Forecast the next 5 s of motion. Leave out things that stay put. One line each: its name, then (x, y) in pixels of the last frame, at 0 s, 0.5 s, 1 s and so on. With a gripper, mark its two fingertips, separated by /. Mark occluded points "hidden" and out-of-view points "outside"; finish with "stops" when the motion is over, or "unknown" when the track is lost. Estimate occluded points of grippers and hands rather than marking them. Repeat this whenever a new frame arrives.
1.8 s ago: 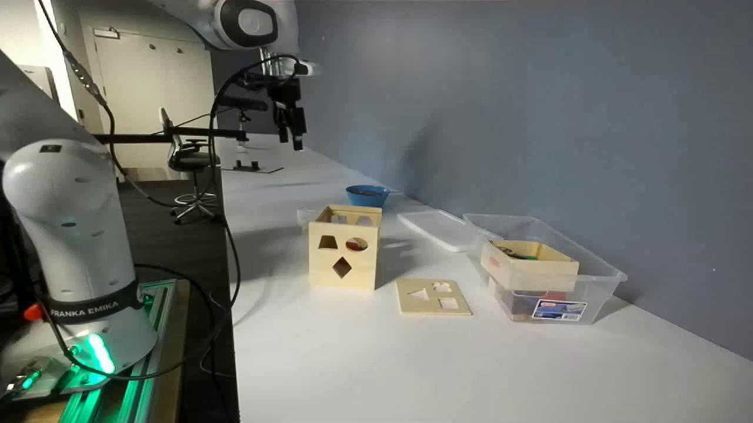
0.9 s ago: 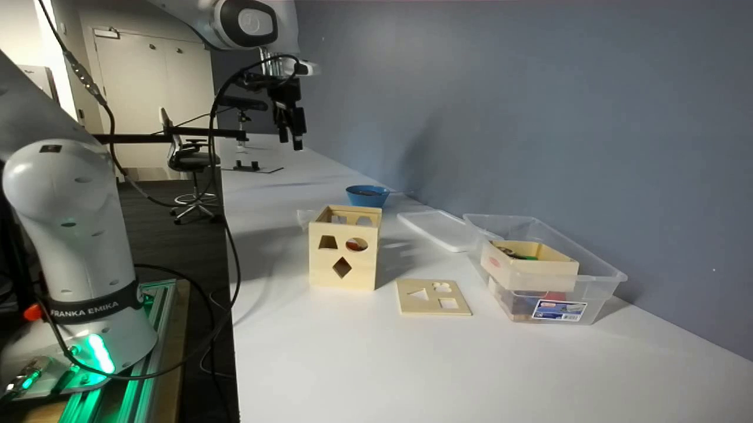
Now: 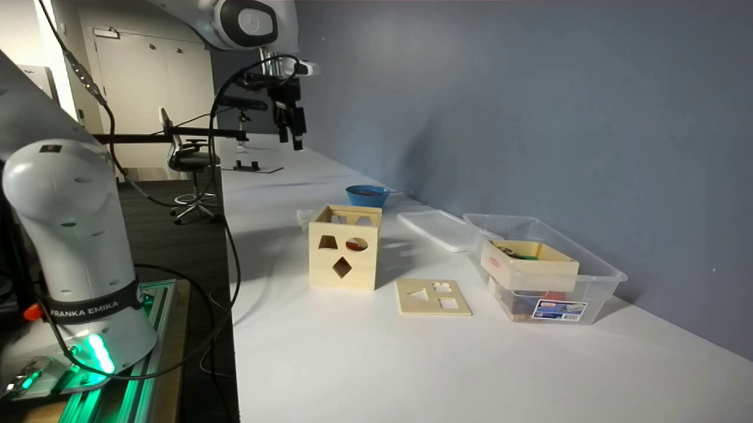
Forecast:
gripper: (299, 149)/(286, 143) (319, 150)/(301, 144) (345, 169)/(313, 161) (352, 172)/(316, 164) (363, 187)/(321, 179) (424, 235)/(368, 226) (495, 249)/(436, 246) (487, 248)/(435, 243) (471, 270)/(427, 263) (477, 278)/(433, 272) (507, 295)/(461, 289)

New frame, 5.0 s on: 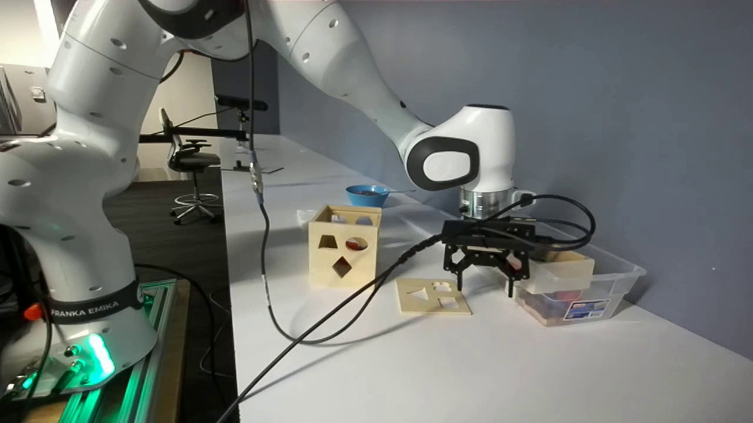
gripper: (507, 295)/(461, 289) (507, 283)/(462, 280) (490, 286)/(449, 284) (489, 291)/(447, 289) (491, 294)/(449, 291) (490, 305)/(447, 303) (489, 307)/(459, 307) (481, 306)/(469, 306) (467, 301)/(455, 300) (458, 303)/(445, 300) (479, 297)/(444, 290)

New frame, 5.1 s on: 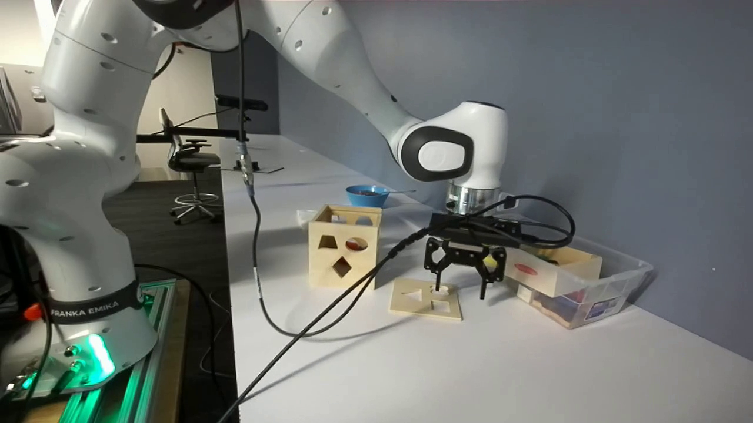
wooden lid with shape cutouts: (426, 298) (426, 300) (431, 301) (434, 303) (438, 305) (441, 307) stops
gripper: (480, 297)/(440, 290) (480, 301)/(436, 293) (485, 311)/(441, 303) (489, 311)/(444, 304) (498, 308)/(452, 306) (494, 310)/(452, 309) (491, 316)/(461, 315) (506, 310)/(461, 313) (505, 311)/(462, 317) (500, 318)/(462, 322) (484, 319)/(468, 319)

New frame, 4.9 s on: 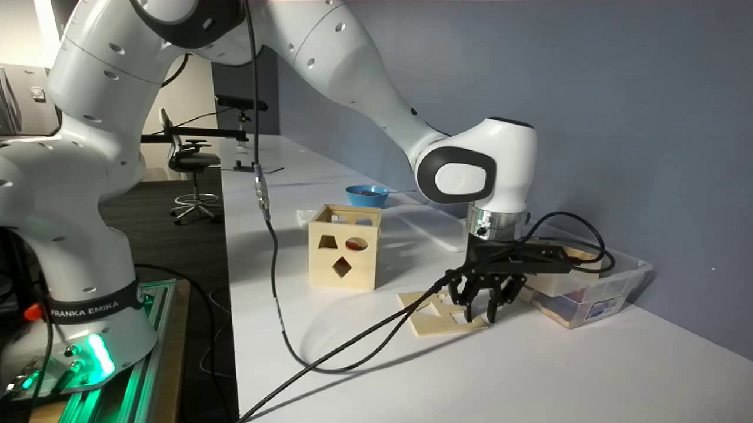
wooden lid with shape cutouts: (442, 313) (444, 305) (449, 286) (446, 262) (438, 239) (435, 231) (433, 231) (430, 221) (422, 222) stops
gripper: (490, 320)/(467, 320) (479, 319)/(469, 318) (489, 303)/(477, 301) (481, 276)/(470, 274) (472, 244)/(461, 243) (466, 241)/(456, 240) (466, 241)/(456, 240) (462, 228)/(452, 227) (454, 230)/(444, 229) stops

